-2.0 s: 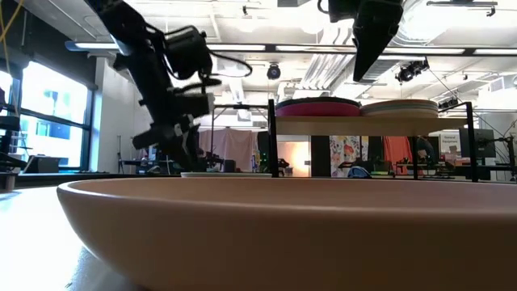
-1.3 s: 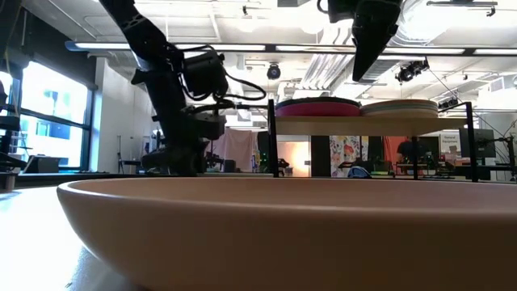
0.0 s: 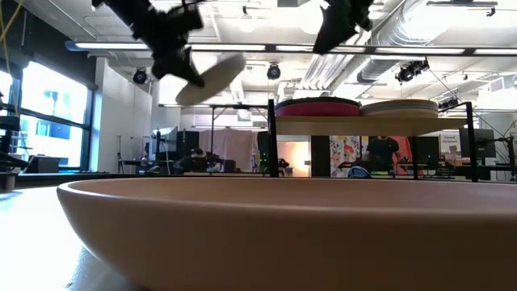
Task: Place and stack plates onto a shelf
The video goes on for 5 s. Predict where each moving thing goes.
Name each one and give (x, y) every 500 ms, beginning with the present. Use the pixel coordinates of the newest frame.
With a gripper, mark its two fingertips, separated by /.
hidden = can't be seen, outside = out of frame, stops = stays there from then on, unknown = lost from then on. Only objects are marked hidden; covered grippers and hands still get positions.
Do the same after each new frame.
light gray plate: (211, 80) (244, 28) (281, 36) (303, 68) (312, 81) (315, 89) (315, 91) (315, 90) (314, 90) (315, 99) (315, 99)
robot's left gripper: (202, 89)/(202, 89) (234, 39)/(234, 39) (272, 48)/(272, 48) (294, 77)/(294, 77) (298, 95)/(298, 95) (300, 91)/(300, 92) (295, 88)/(295, 92) (294, 85)/(294, 88) (299, 79)/(299, 82) (293, 85)/(294, 91) (281, 92)/(281, 99)
robot's right gripper: (316, 55)/(320, 56) (318, 2)/(323, 5) (322, 2)/(328, 5) (323, 4)/(330, 7) (324, 6)/(330, 9) (323, 6)/(329, 9) (325, 10)/(332, 13) (324, 10)/(330, 13) stops

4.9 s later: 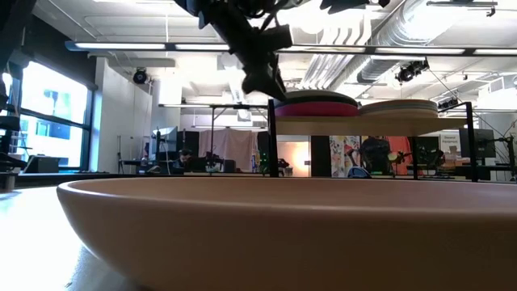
pale pink plate: (343, 234) (343, 234) (343, 234) (343, 234) (343, 234) (343, 234) (343, 234) (346, 234) (356, 229) (360, 225) (364, 220)
robot's left gripper: (284, 91)/(284, 99) (275, 91)/(275, 98) (273, 94)/(273, 100) (220, 104)/(220, 108) (177, 103)/(175, 104) (136, 108)/(134, 109) (126, 109)/(124, 110) (130, 115)/(128, 116) (137, 115)/(135, 115) (140, 114)/(139, 115) (145, 114)/(144, 115)
robot's right gripper: (322, 10)/(328, 14) (323, 11)/(328, 15) (319, 9)/(324, 15) (346, 32)/(353, 42) (350, 55)/(360, 67) (373, 107)/(382, 119) (388, 175)/(396, 180) (393, 202)/(400, 205) (379, 177)/(379, 177) (353, 115)/(353, 115) (351, 122)/(351, 122)

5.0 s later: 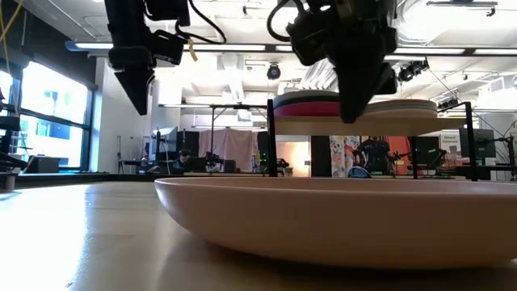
pale pink plate: (364, 220) (364, 220) (364, 220) (364, 220) (360, 213) (332, 136) (312, 77) (312, 68) (313, 74) (315, 83) (317, 92)
robot's right gripper: (351, 122)/(351, 122) (341, 116)/(347, 124) (349, 164)/(358, 170) (363, 200)/(371, 202) (377, 193)/(377, 193) (355, 116)/(355, 116) (343, 64)/(343, 64) (347, 63)/(347, 63) (346, 85)/(346, 85) (351, 91)/(351, 91) (350, 93)/(353, 95)

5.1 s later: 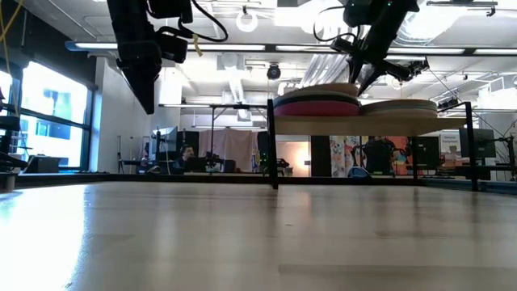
robot's left gripper: (151, 113)/(151, 113) (151, 113)/(151, 113) (149, 88)/(151, 86) (130, 75)/(129, 68) (122, 46)/(119, 37) (121, 43)/(119, 33) (136, 78)/(133, 70) (139, 96)/(135, 91) (139, 98)/(136, 92) (139, 97)/(136, 92) (143, 89)/(140, 83)
robot's right gripper: (349, 93)/(354, 95) (341, 85)/(351, 92) (342, 50)/(350, 58) outside/(317, 11) (308, 51)/(307, 65) (354, 104)/(348, 116) (383, 113)/(374, 124) (387, 126)/(379, 137) (387, 126)/(379, 137) (407, 92)/(396, 105) (418, 41)/(405, 57)

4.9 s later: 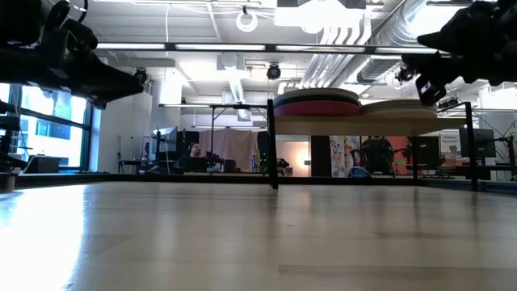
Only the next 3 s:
robot's right gripper: (417, 46)/(404, 61) (428, 22)/(413, 38) stops

